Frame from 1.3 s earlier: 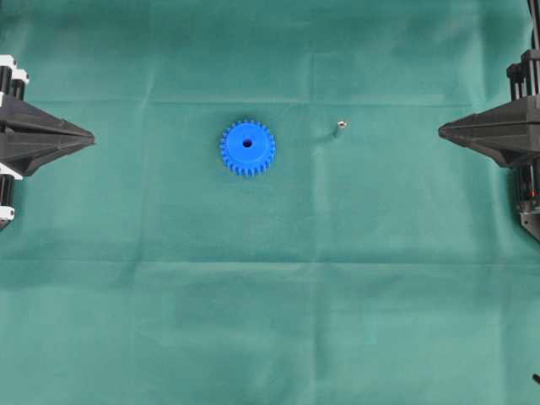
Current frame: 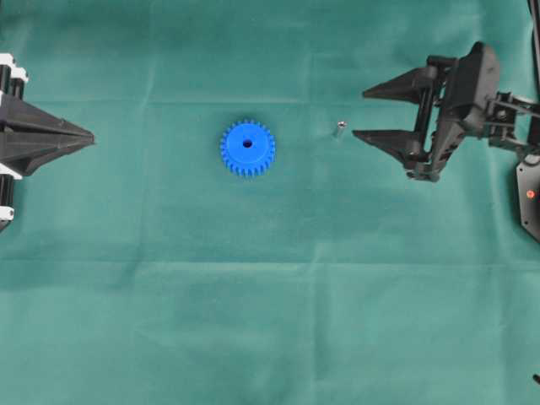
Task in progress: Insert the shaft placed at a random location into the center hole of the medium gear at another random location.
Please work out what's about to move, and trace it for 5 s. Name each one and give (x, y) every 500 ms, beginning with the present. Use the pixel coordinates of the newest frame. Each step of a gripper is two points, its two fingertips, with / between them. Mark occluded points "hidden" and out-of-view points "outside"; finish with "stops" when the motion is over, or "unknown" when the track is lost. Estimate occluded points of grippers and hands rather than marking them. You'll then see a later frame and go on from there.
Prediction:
small metal shaft: (340, 129) (340, 129) (340, 129) (339, 127) (336, 121) (332, 114) (274, 123) (255, 126) (244, 130) stops
right gripper: (363, 94)/(352, 132) (347, 102)/(335, 137) (341, 110)/(334, 128) (338, 115)/(335, 125) (335, 107)/(332, 118) (332, 100)/(329, 111) (273, 111)/(270, 123) (253, 115)/(250, 126) (240, 119)/(238, 130) stops

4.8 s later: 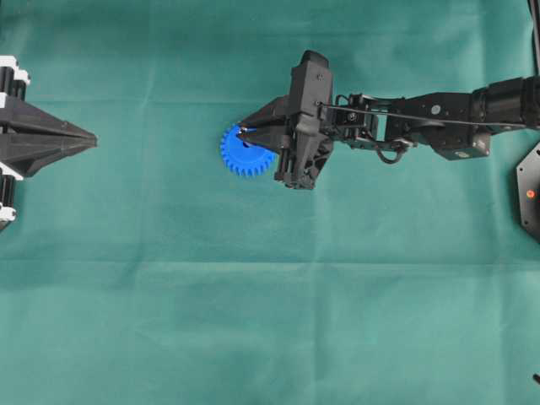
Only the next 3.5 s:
right gripper: (239, 124)/(236, 135) (239, 116)/(236, 127) (237, 122)/(236, 133) (240, 128)/(238, 139) (243, 133)/(240, 144) (243, 133)/(240, 145) (245, 108)/(237, 144) (260, 102)/(251, 145)

